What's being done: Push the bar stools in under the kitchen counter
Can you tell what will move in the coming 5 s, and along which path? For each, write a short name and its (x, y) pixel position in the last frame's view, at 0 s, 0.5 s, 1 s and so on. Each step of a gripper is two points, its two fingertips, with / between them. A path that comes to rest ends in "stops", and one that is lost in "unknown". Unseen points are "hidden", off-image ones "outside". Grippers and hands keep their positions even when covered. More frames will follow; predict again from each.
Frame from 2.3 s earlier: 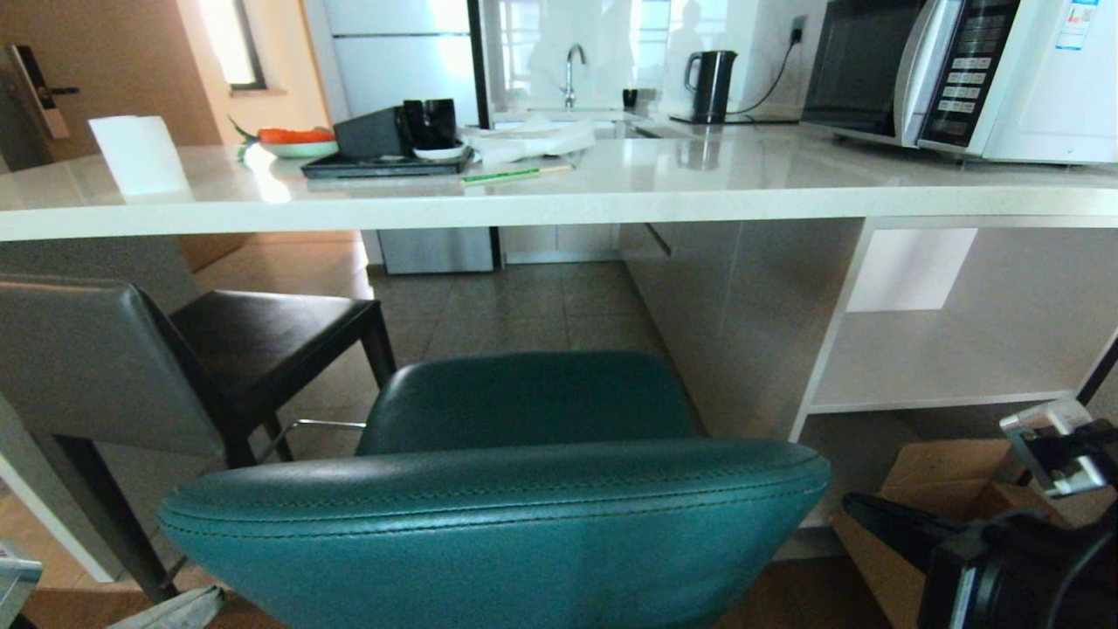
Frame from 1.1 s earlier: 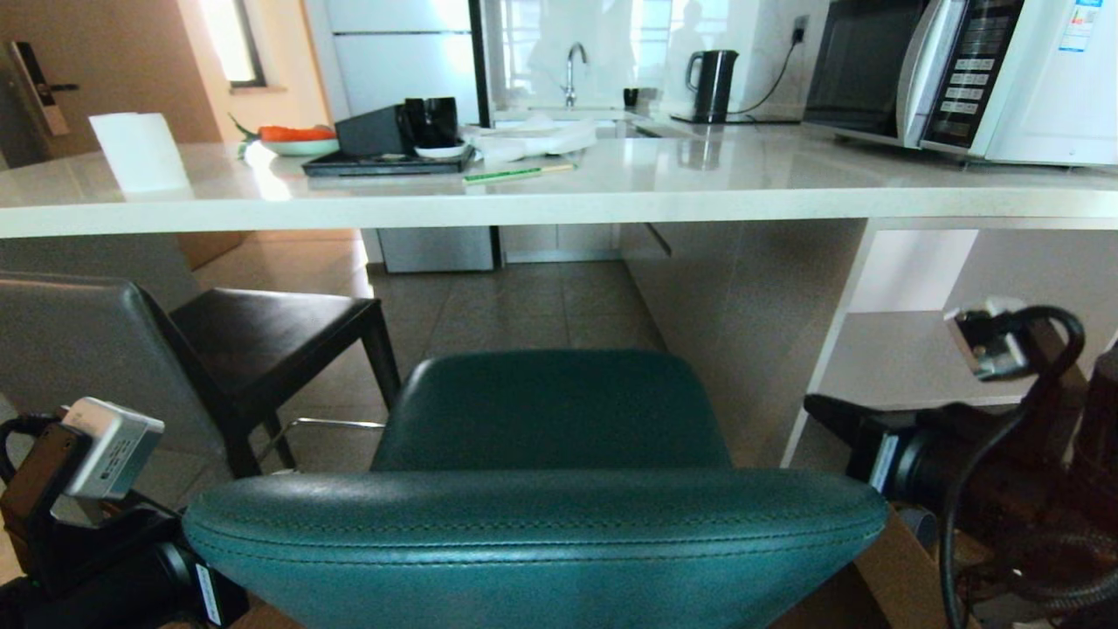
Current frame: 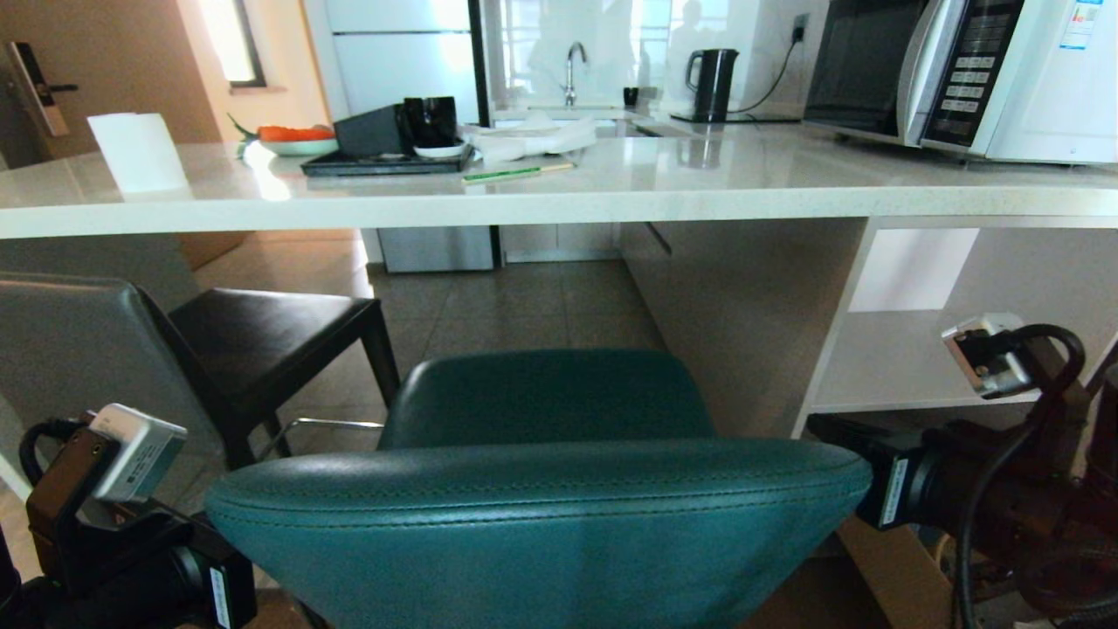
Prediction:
teal bar stool: (540, 500) (520, 491) (505, 482) (524, 475) (554, 474) (554, 476) (554, 477) (554, 477) (555, 468) (556, 463) (546, 451)
robot's left gripper: (310, 476)/(313, 478) (316, 479)/(319, 480) (328, 486)/(331, 488) (344, 445)/(348, 446) (367, 418)/(370, 419) (327, 424)/(330, 425) (289, 436)/(292, 437) (336, 553)/(339, 556) (358, 449)/(361, 451) (378, 443)/(381, 445) (378, 440)/(381, 441)
robot's right gripper: (815, 392)/(818, 391) (761, 403)/(763, 402) (697, 332)/(700, 331) (721, 370)/(724, 369) (764, 374)/(766, 373) (788, 380)/(791, 380) (843, 416)/(845, 415) (807, 519)/(809, 517) (753, 464)/(756, 463) (756, 448)/(759, 447) (725, 389)/(728, 389)

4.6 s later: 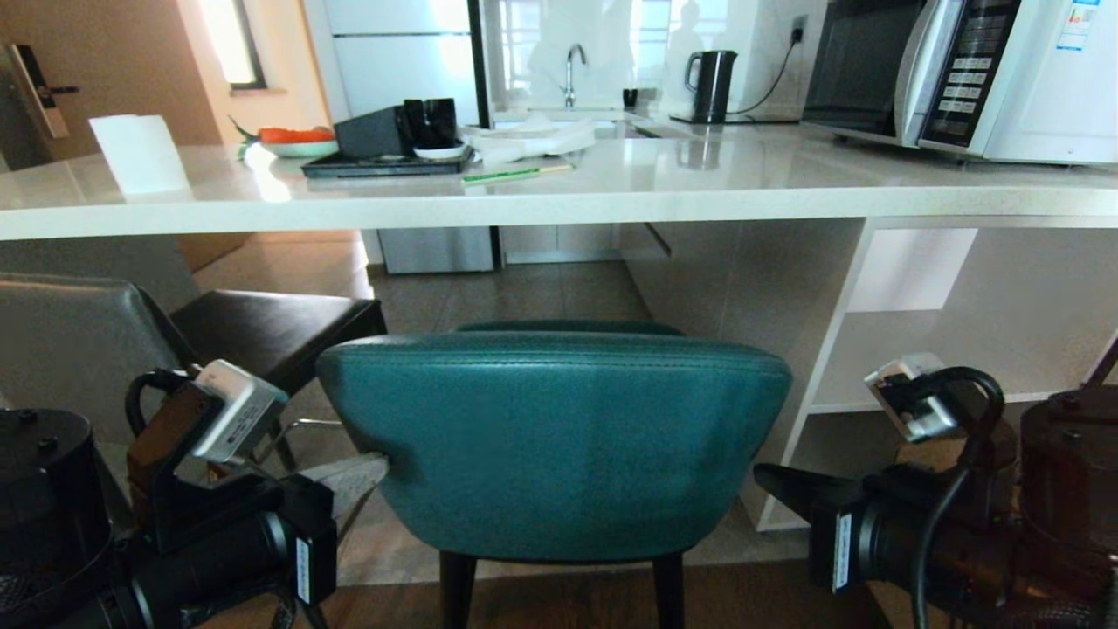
teal bar stool: (556, 463) (544, 448) (550, 437) (558, 425) (558, 414) (558, 408) (558, 407) (558, 404) (560, 399) stops
robot's left gripper: (379, 444)/(382, 446) (377, 435)/(380, 436) (358, 409)/(360, 410) (378, 378)/(381, 379) (385, 354)/(387, 354) (390, 330)/(392, 331) (391, 337)/(394, 337) (393, 335)/(395, 336) (405, 321)/(407, 321) stops
robot's right gripper: (754, 444)/(757, 443) (721, 384)/(723, 383) (727, 369)/(730, 369) (728, 333)/(731, 333) (740, 328)/(742, 328) (742, 296)/(745, 297) (741, 298)/(743, 298) (730, 294)/(732, 295) (743, 269)/(745, 270) (740, 289)/(742, 290) (736, 303)/(738, 304)

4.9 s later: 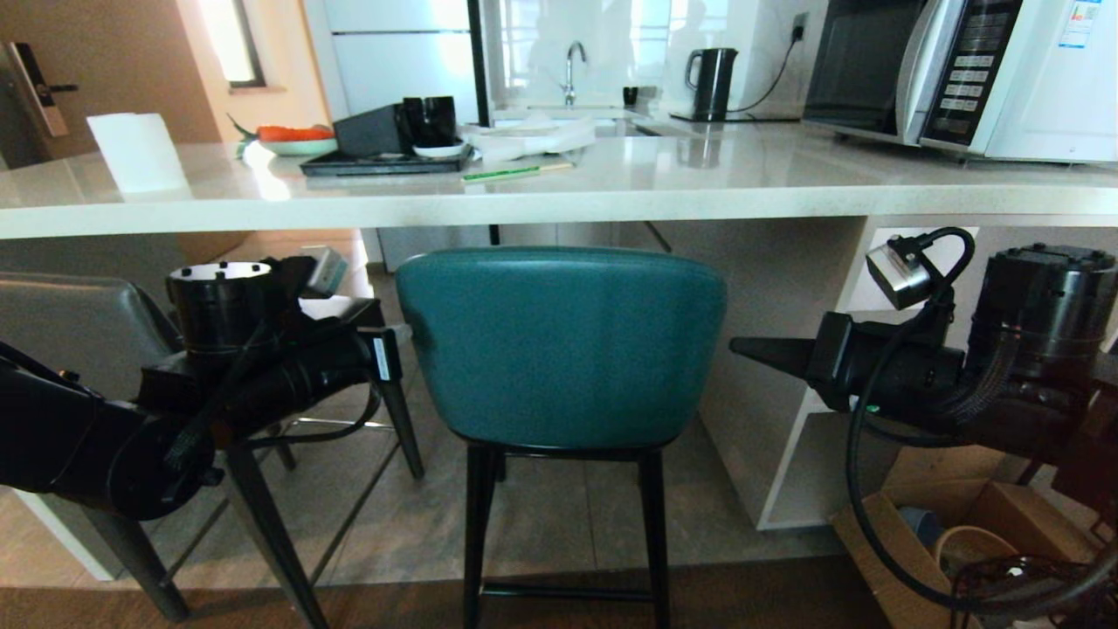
teal bar stool: (562, 391) (562, 388) (562, 388) (562, 388) (566, 365) stops
robot's left gripper: (406, 313)/(408, 313) (408, 304)/(410, 304) (410, 301)/(412, 301) (394, 301)/(396, 301) (398, 303)/(400, 303) (395, 303)/(397, 303) (397, 288)/(399, 288) (428, 281)/(429, 281) (428, 268)/(429, 268) (412, 271)/(413, 270) (363, 270)/(365, 270)
robot's right gripper: (740, 313)/(741, 314) (743, 255)/(745, 256) (758, 287)/(760, 288) (720, 288)/(721, 289) (708, 250)/(709, 252) (714, 248)/(715, 249) (716, 271)/(717, 272) (715, 260)/(716, 262) (715, 249)/(716, 250) (719, 244)/(720, 245) (730, 265)/(730, 266)

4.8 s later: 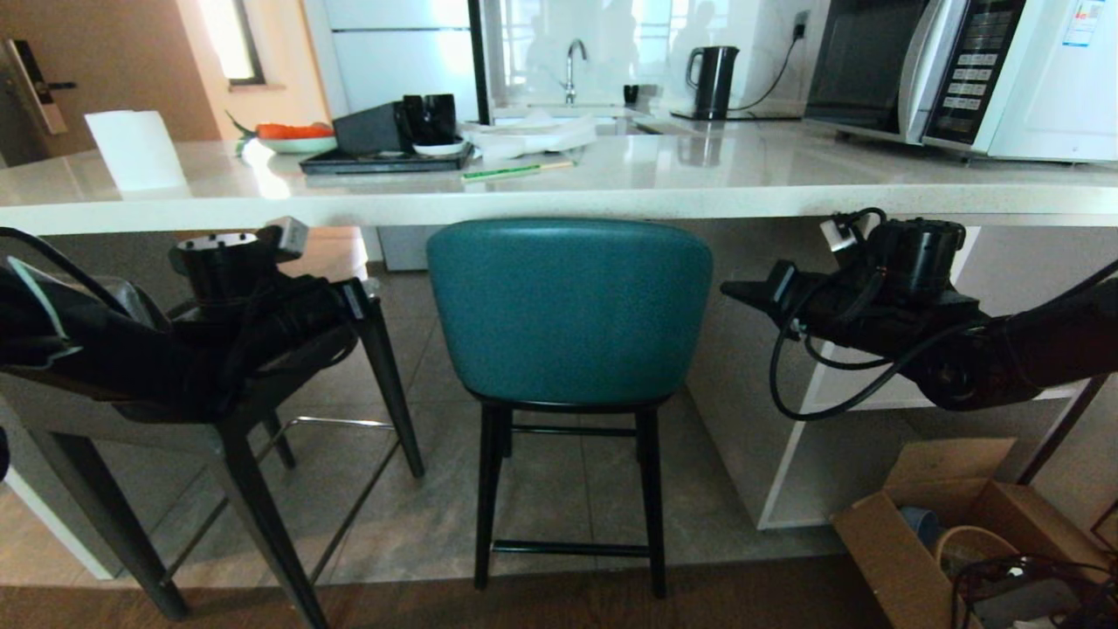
robot's left gripper: (372, 265)/(374, 265) (351, 272)/(353, 271) (323, 286)/(325, 286) (285, 278)/(287, 277) (235, 277)/(237, 277) (176, 305)/(179, 305) (68, 315)/(71, 315) (6, 414)/(10, 414) outside/(3, 551) outside outside
robot's right gripper: (729, 256)/(730, 257) (709, 240)/(711, 241) (704, 235)/(705, 236) (768, 228)/(770, 229) (901, 240)/(902, 241) (1001, 238)/(1003, 239) outside outside outside outside outside

